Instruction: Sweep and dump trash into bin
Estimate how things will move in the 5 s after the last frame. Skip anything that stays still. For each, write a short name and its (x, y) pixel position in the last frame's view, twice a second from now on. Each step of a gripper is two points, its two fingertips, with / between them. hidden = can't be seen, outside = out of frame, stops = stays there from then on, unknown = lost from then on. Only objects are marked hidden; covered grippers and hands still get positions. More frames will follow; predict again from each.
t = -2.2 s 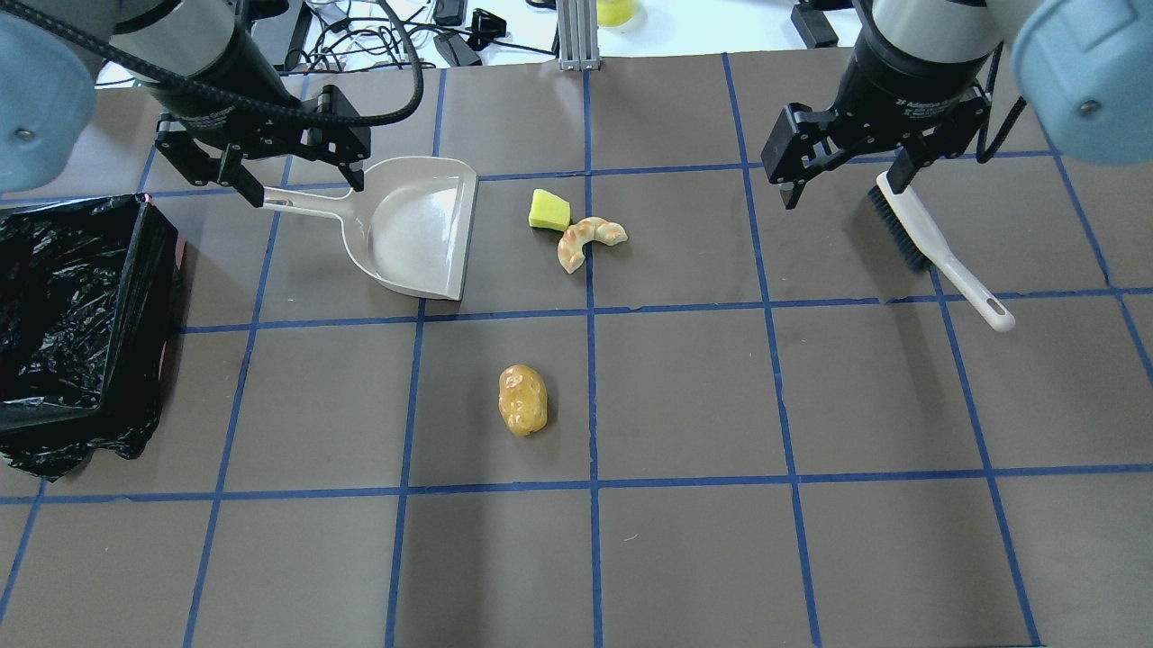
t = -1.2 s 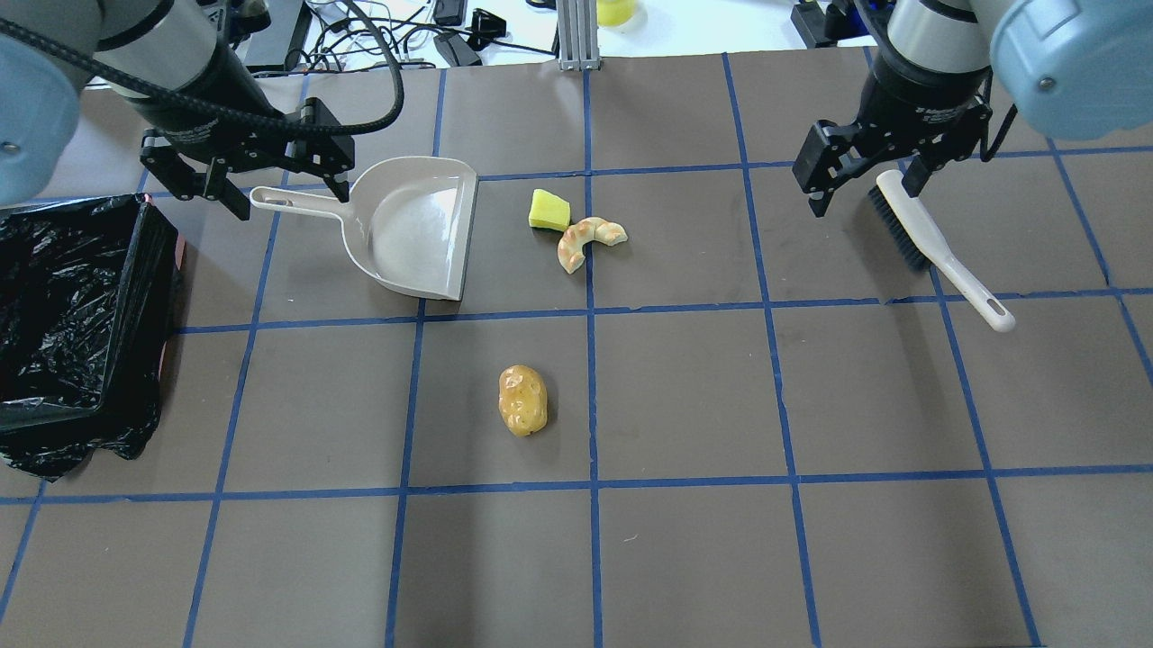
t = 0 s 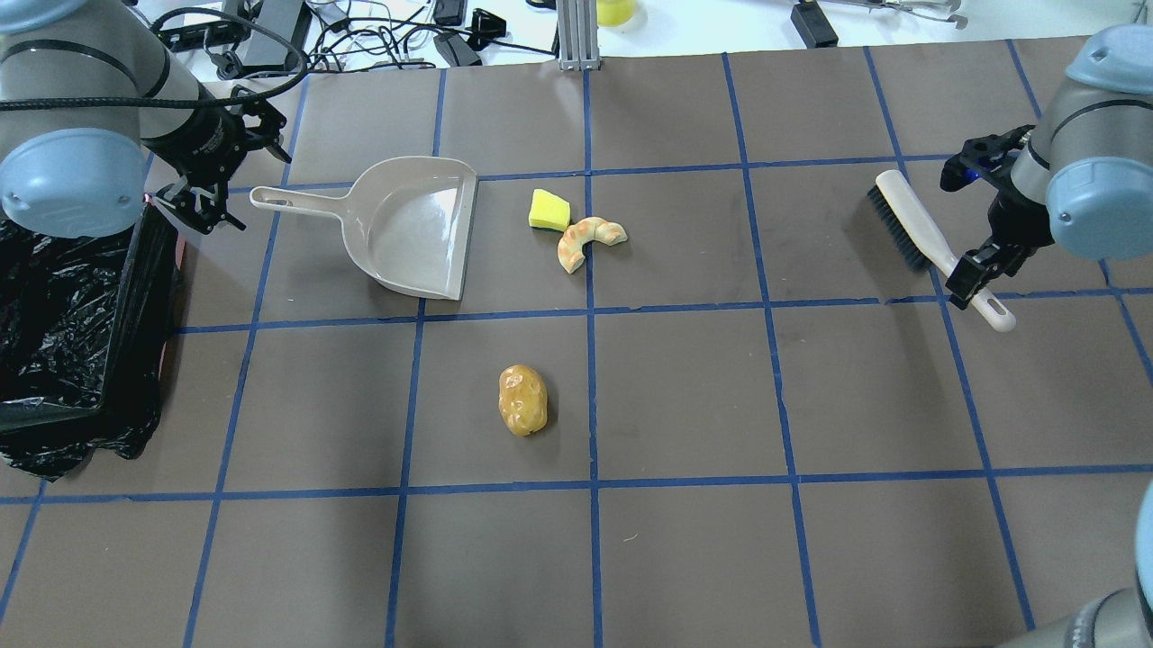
white hand brush with black bristles: (930, 241) (930, 241) (924, 243) (915, 247) (870, 235) (781, 236) (668, 250) (583, 251) (530, 245) (478, 241) (439, 238)
croissant: (587, 241) (587, 241) (587, 241) (587, 241) (587, 241) (587, 241) (582, 242) (559, 245) hidden hidden (392, 249)
robot's left gripper: (244, 225)/(285, 164) (254, 220)/(280, 159) (275, 225)/(295, 170) (290, 221)/(308, 168) (299, 226)/(316, 176) (304, 226)/(317, 184) (302, 210)/(308, 191) (301, 209)/(305, 191) (305, 216)/(309, 198) stops
robot's right gripper: (958, 304)/(1003, 275) (961, 318)/(999, 290) (969, 318)/(993, 300) (977, 310)/(992, 300) (929, 297)/(948, 290) (789, 308)/(810, 304) (664, 330)/(684, 330) (579, 330)/(599, 332) (528, 323)/(547, 325) (468, 320)/(487, 323) (417, 317)/(436, 320)

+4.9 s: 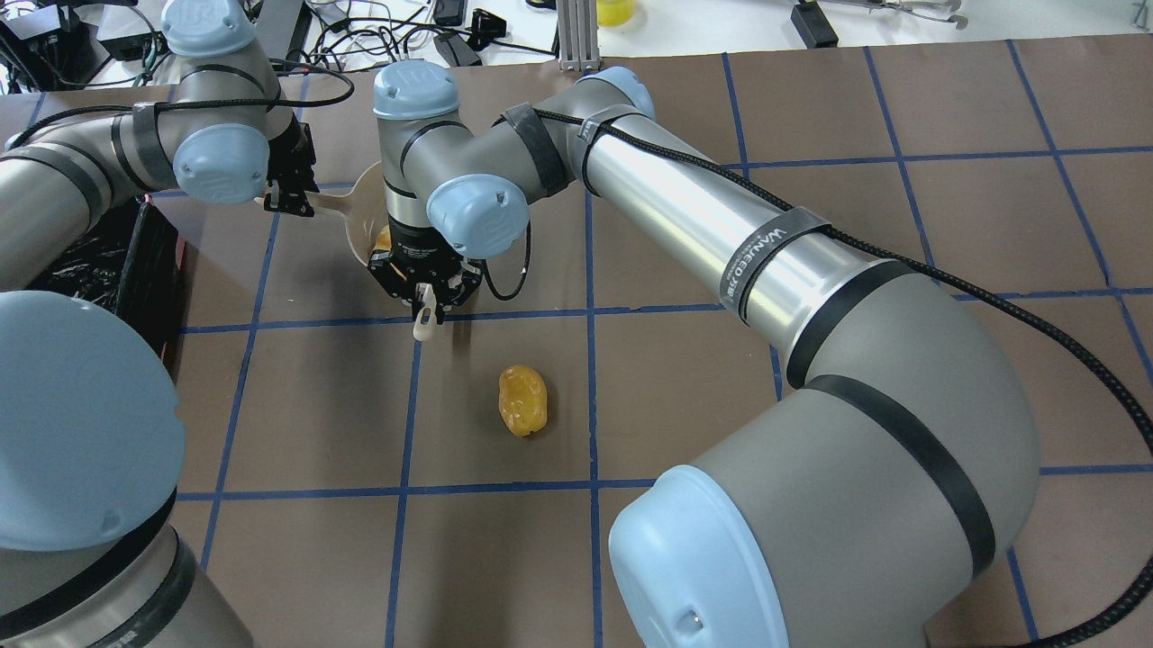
beige dustpan: (402, 220) (400, 226) (398, 233) (386, 267) (389, 313) (383, 329) (384, 330) (388, 326) stops
white hand brush with black bristles: (432, 238) (491, 239) (550, 241) (604, 330) (600, 424) (599, 456) (590, 463) (571, 463) (543, 451) (507, 424) (465, 388)
yellow sponge piece: hidden hidden (418, 209) (407, 242) (409, 286) (403, 302) (404, 303) (408, 298) (412, 292) (413, 292) hidden
croissant: (393, 248) (389, 254) (385, 260) (373, 295) (375, 343) (370, 361) (372, 362) (377, 356) stops
robot's left gripper: (309, 216)/(313, 198) (306, 212)/(311, 194) (302, 217)/(307, 198) (280, 252)/(287, 233) (279, 308)/(285, 288) (275, 328)/(280, 307) (277, 329)/(283, 309) (283, 321)/(288, 300) stops
robot's right gripper: (420, 317)/(439, 320) (450, 305)/(469, 307) (552, 319)/(573, 319) (613, 423)/(636, 422) (598, 510)/(622, 510) (583, 546)/(607, 547) (576, 556)/(599, 558) (546, 552)/(568, 556) (518, 541)/(539, 545) (482, 515)/(502, 520) (424, 466)/(443, 471)

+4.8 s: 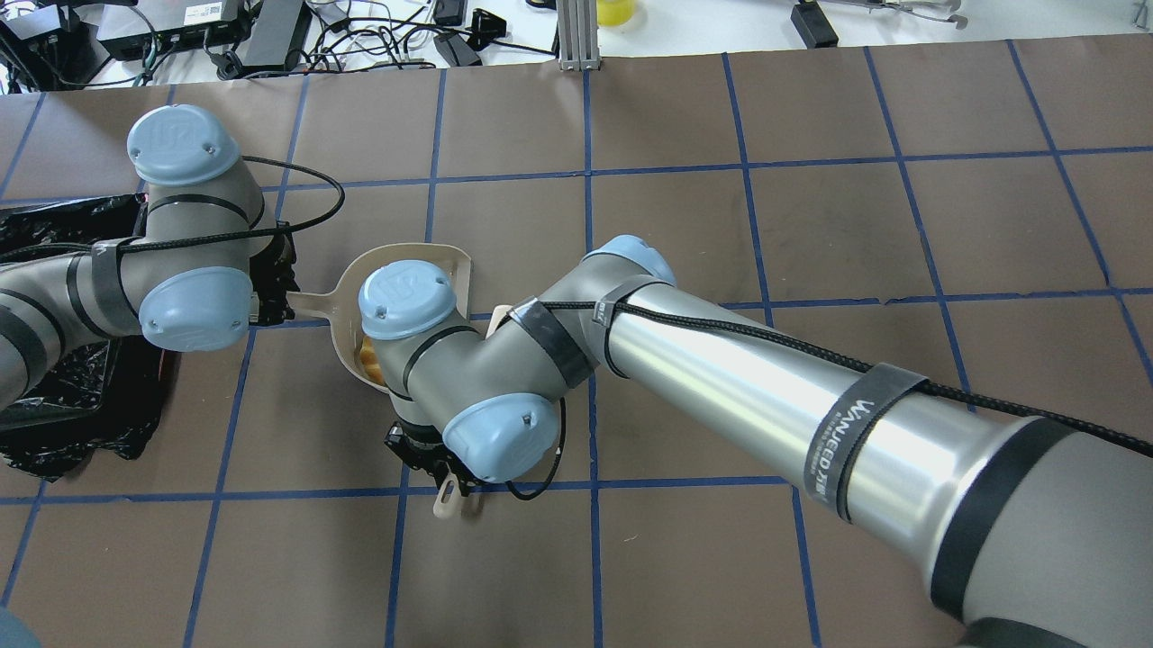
beige dustpan: (393, 319) (393, 319) (393, 318) (398, 315) (369, 279) (340, 242) (232, 251) (132, 265) (75, 266) (18, 266) (11, 253)
white hand brush with black bristles: (479, 400) (443, 368) (446, 355) (530, 307) (698, 268) (869, 228) (922, 214) (932, 212) (930, 217) (928, 221) (926, 229)
yellow sponge piece: hidden hidden hidden (407, 281) (379, 245) (350, 208) (251, 213) (152, 224) (85, 226) (17, 228) (6, 239)
croissant: (380, 349) hidden hidden (382, 344) (353, 313) (324, 282) (209, 294) (128, 308) hidden hidden hidden
golden-brown potato: hidden hidden hidden (423, 320) (393, 284) (362, 247) (249, 258) (142, 273) (74, 276) (6, 279) (0, 287)
robot's left gripper: (290, 318)/(294, 297) (289, 317)/(294, 296) (290, 316)/(294, 295) (294, 313)/(298, 292) (307, 280)/(311, 259) (247, 252)/(251, 230) (119, 241)/(128, 219) outside outside outside outside
robot's right gripper: (447, 487)/(466, 492) (406, 448)/(425, 453) (418, 438)/(438, 442) (521, 400)/(543, 401) (716, 342)/(740, 342) (900, 305)/(922, 303) (953, 289)/(975, 287) (951, 287)/(972, 285) (949, 291)/(970, 288) stops

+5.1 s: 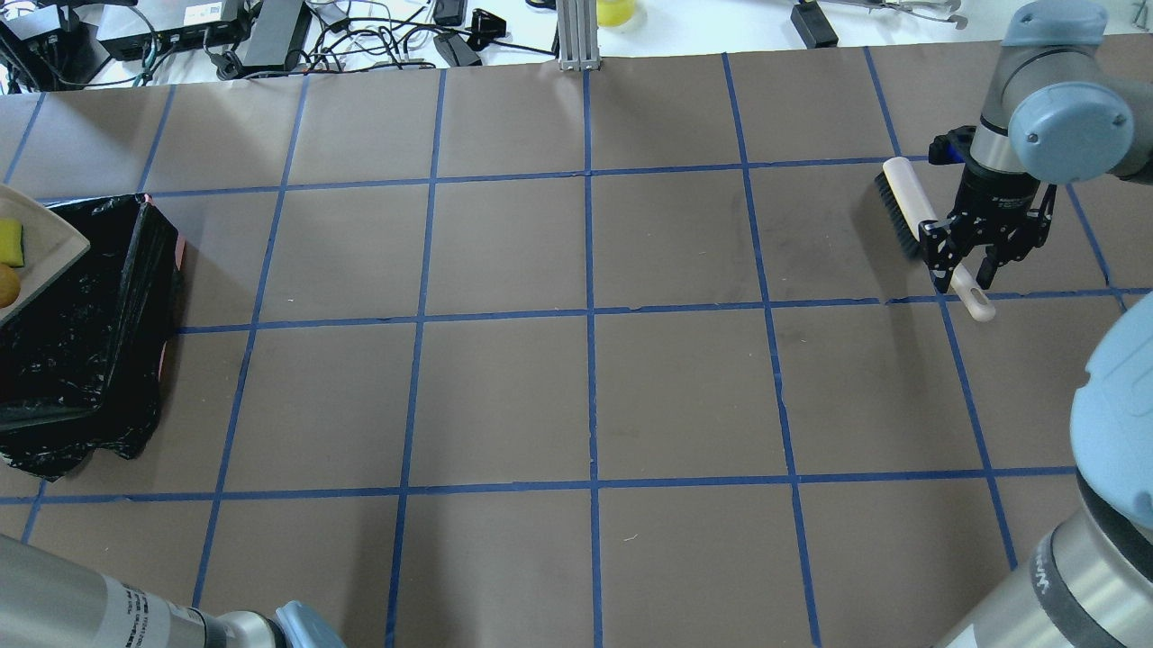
beige dustpan: (11, 250) (14, 227) (11, 208) (14, 204) (104, 199) (195, 195) (272, 196) (335, 202) (397, 209) (401, 214) (401, 217)
yellow sponge piece: (5, 241) (91, 295) (122, 275) stops
croissant: hidden (24, 302) (86, 358) (86, 358) (86, 358) (86, 358) (86, 358) (86, 358) (86, 358) hidden hidden
golden-brown potato: (0, 288) (79, 378) (88, 378) (88, 378) (88, 378) (88, 378) hidden hidden hidden hidden hidden
robot's left gripper: outside outside outside outside outside (32, 133)/(52, 111) (177, 170)/(185, 147) (248, 203)/(253, 183) (296, 211)/(300, 192) (305, 212)/(309, 193) (307, 214)/(312, 196)
robot's right gripper: (942, 290)/(978, 287) (951, 253)/(1013, 246) (929, 195)/(1017, 186) (832, 173)/(932, 170) (808, 199)/(914, 197) (813, 219)/(922, 217) (804, 201)/(911, 201) (793, 184)/(897, 184) stops

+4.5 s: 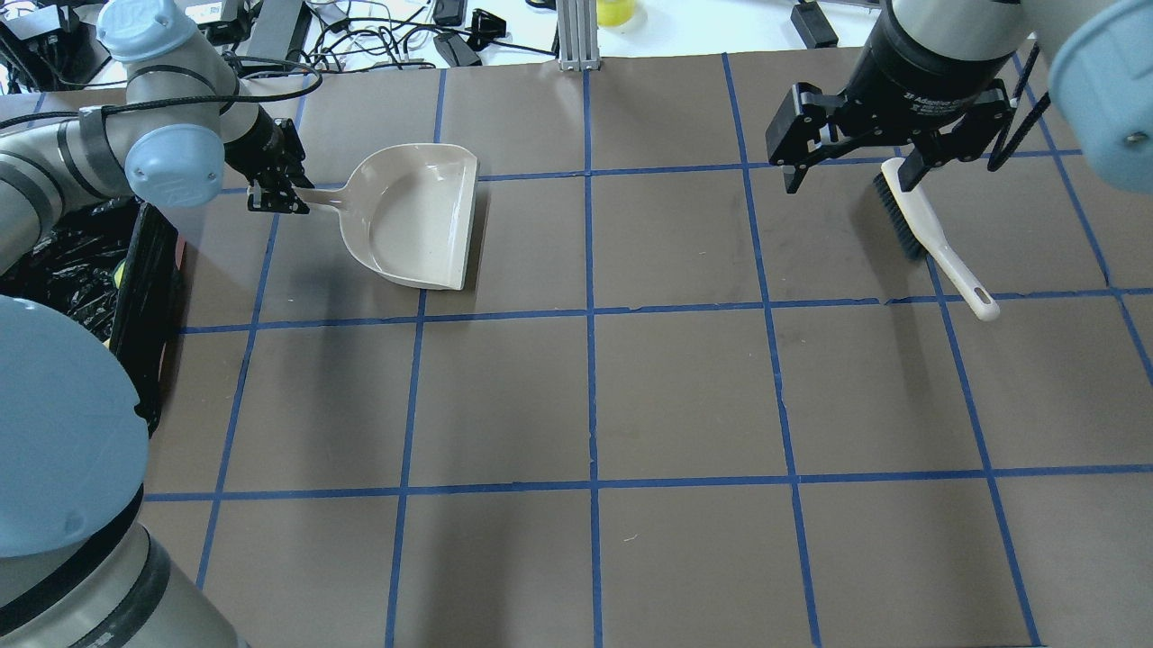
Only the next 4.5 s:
robot's left gripper: (305, 212)/(309, 194) (307, 215)/(312, 196) (307, 215)/(312, 197) (306, 214)/(311, 196) (302, 216)/(311, 183) (277, 196)/(291, 154) (190, 186)/(225, 140) (148, 181)/(208, 137) (222, 181)/(307, 154) (241, 195)/(335, 178)

